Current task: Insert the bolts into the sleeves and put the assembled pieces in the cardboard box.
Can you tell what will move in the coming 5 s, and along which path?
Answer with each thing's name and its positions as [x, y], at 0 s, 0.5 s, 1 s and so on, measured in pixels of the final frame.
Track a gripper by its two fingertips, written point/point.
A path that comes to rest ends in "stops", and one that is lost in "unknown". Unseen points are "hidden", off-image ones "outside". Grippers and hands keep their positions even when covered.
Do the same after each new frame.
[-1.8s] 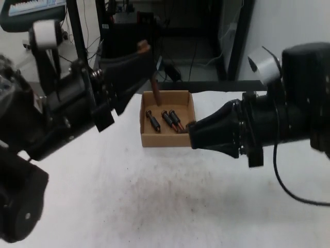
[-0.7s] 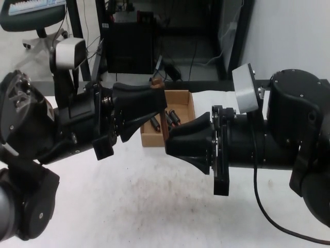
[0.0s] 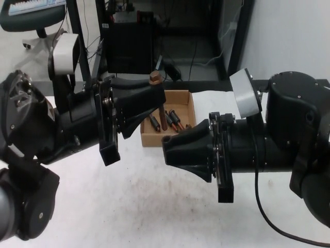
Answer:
rusty hex bolt: [160, 101] [160, 102] [159, 99] [159, 100] [160, 101] [160, 102] [162, 115] [165, 128] [168, 142] [170, 123] [172, 104]
black sleeve: [168, 148] [169, 134] [165, 141] [165, 140] [165, 139] [164, 138] [165, 138] [166, 138] [167, 138] [169, 121] [172, 103]
left gripper: [162, 95]/[157, 87] [162, 96]/[157, 88] [162, 93]/[156, 85] [162, 94]/[156, 86] [162, 94]/[157, 87] [162, 95]/[157, 87] [162, 94]/[154, 82] [161, 92]/[152, 77] [160, 91]/[150, 71] [141, 107]/[133, 94] [121, 123]/[117, 117]
right gripper: [167, 156]/[170, 144] [169, 142]/[173, 129] [164, 149]/[168, 136] [164, 148]/[168, 135] [164, 146]/[168, 133] [164, 145]/[168, 132] [165, 144]/[169, 132] [165, 144]/[169, 132] [166, 144]/[170, 131] [168, 126]/[172, 115] [170, 107]/[173, 99]

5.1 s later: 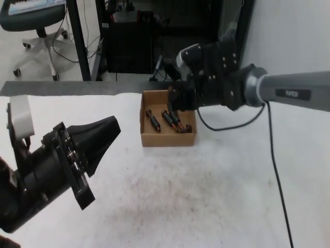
rusty hex bolt: [173, 101] [170, 95] [165, 108] [160, 121] [159, 124] stops
black sleeve: [172, 99] [169, 92] [164, 106] [158, 120] [157, 123] stops
dark bolt with sleeve: [153, 121] [153, 121] [151, 122] [149, 123] stops
left gripper: [118, 127]/[114, 121] [117, 126]/[113, 120] [117, 125]/[113, 119] [116, 124]/[112, 119] [109, 146]/[100, 134] [100, 175]/[85, 153] [91, 204]/[70, 172] [86, 219]/[59, 190] [83, 223]/[56, 194] [79, 213]/[51, 181] [47, 186]/[15, 134]
right gripper: [171, 104]/[174, 96] [164, 93]/[172, 86] [165, 97]/[175, 90] [165, 101]/[177, 94] [195, 125]/[207, 115] [231, 156]/[244, 141] [268, 186]/[280, 167] [281, 216]/[298, 200] [283, 222]/[301, 206] [284, 216]/[301, 197] [306, 197]/[321, 163]

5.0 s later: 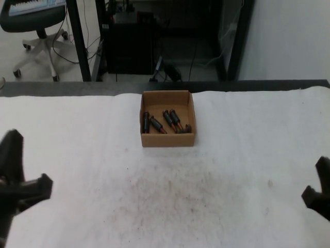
left gripper: [47, 186]/[15, 134] outside outside [38, 216]/[9, 166] [80, 247]/[53, 246] [82, 247]/[56, 247] stops
right gripper: [306, 197]/[321, 163] [327, 190]/[329, 158] [329, 190]/[329, 158] [329, 190]/[329, 158] [329, 190]/[329, 158] [329, 190]/[329, 158] [317, 215]/[329, 188] [306, 247]/[329, 223] [301, 247]/[324, 233] [296, 247]/[318, 232] [290, 247]/[310, 240]

